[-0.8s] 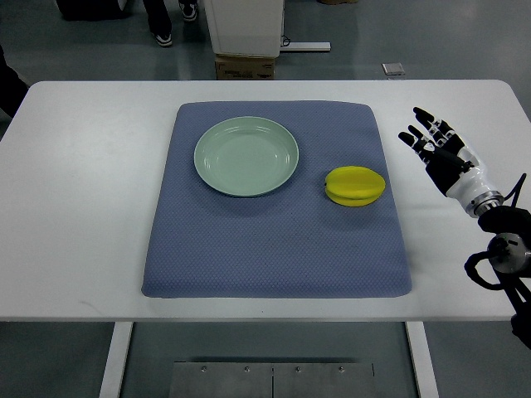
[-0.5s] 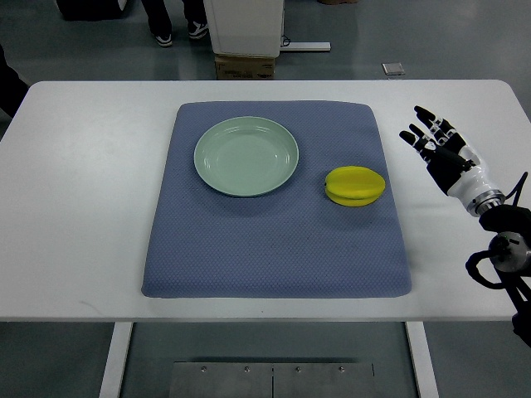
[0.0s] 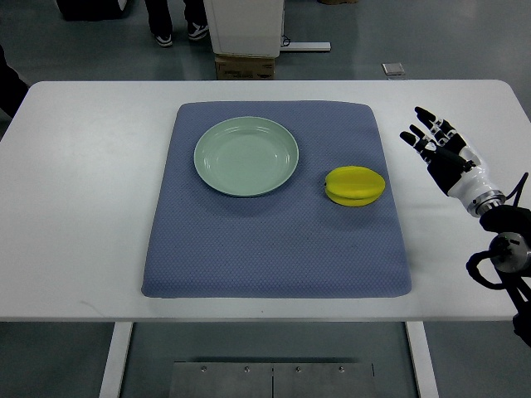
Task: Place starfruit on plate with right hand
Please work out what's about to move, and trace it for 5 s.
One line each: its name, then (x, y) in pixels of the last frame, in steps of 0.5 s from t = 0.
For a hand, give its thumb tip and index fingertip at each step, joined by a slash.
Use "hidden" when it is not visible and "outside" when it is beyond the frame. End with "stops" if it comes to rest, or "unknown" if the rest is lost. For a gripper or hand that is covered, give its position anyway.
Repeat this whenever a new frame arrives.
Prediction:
right robot hand: (401, 134)/(416, 108) (403, 123)/(419, 95) (407, 116)/(423, 87) (411, 115)/(428, 88) (411, 121)/(426, 92) (398, 135)/(412, 97) (364, 158)/(371, 112) (335, 186)/(332, 137) (333, 200)/(326, 151) (337, 208)/(330, 160) (339, 204)/(333, 163)

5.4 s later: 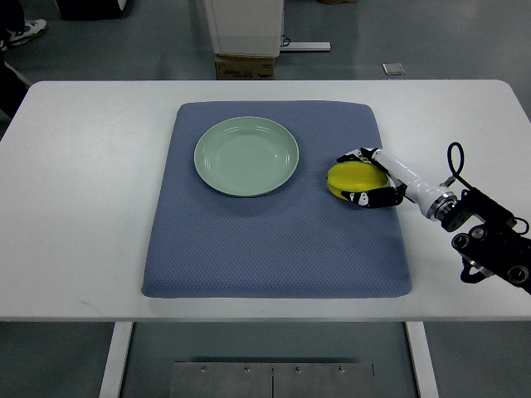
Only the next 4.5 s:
yellow starfruit: (358, 182) (350, 163) (325, 132) (273, 126) (243, 141) (264, 150) (273, 154) (271, 159) stops
right robot hand: (342, 194)/(337, 161) (334, 175)/(330, 142) (309, 146)/(304, 111) (258, 142)/(249, 105) (230, 158)/(218, 123) (252, 164)/(243, 134) (262, 168)/(251, 137) (259, 167)/(248, 125) (280, 143)/(280, 101) (304, 119)/(314, 79)

